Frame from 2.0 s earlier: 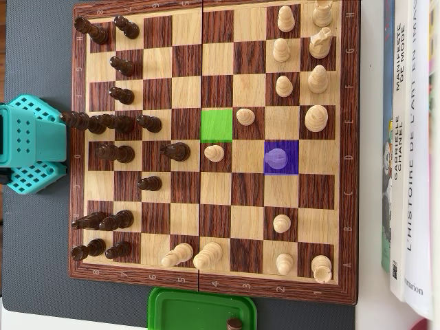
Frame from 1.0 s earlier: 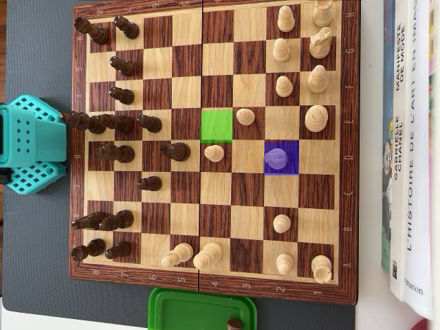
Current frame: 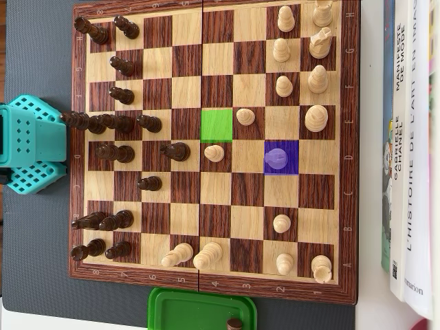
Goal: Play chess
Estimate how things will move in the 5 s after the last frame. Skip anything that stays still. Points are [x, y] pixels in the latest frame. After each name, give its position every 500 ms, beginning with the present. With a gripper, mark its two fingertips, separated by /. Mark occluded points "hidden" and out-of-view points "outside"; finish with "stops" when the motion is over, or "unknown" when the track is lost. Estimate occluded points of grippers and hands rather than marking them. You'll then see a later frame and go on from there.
gripper: outside outside outside outside [2, 69]/outside [147, 114]/[146, 132] [180, 121]/[181, 137] [226, 131]/[224, 147] [267, 141]/[265, 157] [278, 151]/[275, 166] [278, 142]/[276, 156]

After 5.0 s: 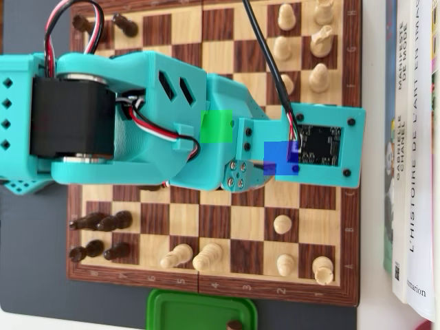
gripper: [278, 142]/[276, 156] [280, 142]/[278, 156] [282, 143]/[280, 157] [281, 154]/[279, 167] [281, 154]/[279, 165] [280, 154]/[280, 154] [284, 153]/[284, 153] [240, 148]/[240, 148] [203, 126]/[203, 126] [194, 103]/[194, 103] [198, 109]/[198, 109]

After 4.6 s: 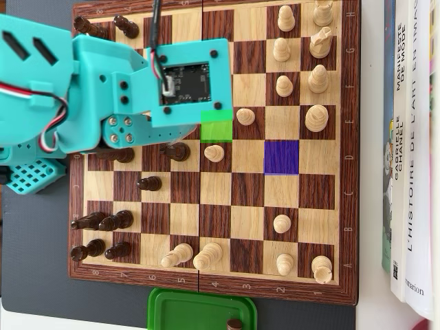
gripper: [195, 105]/[195, 105] [200, 109]/[200, 109] [210, 110]/[210, 110] [210, 111]/[210, 111] [210, 111]/[210, 112] [211, 111]/[211, 122] [212, 107]/[212, 119] [210, 97]/[210, 111] [202, 116]/[202, 133] [207, 119]/[205, 141] [98, 85]/[96, 120]

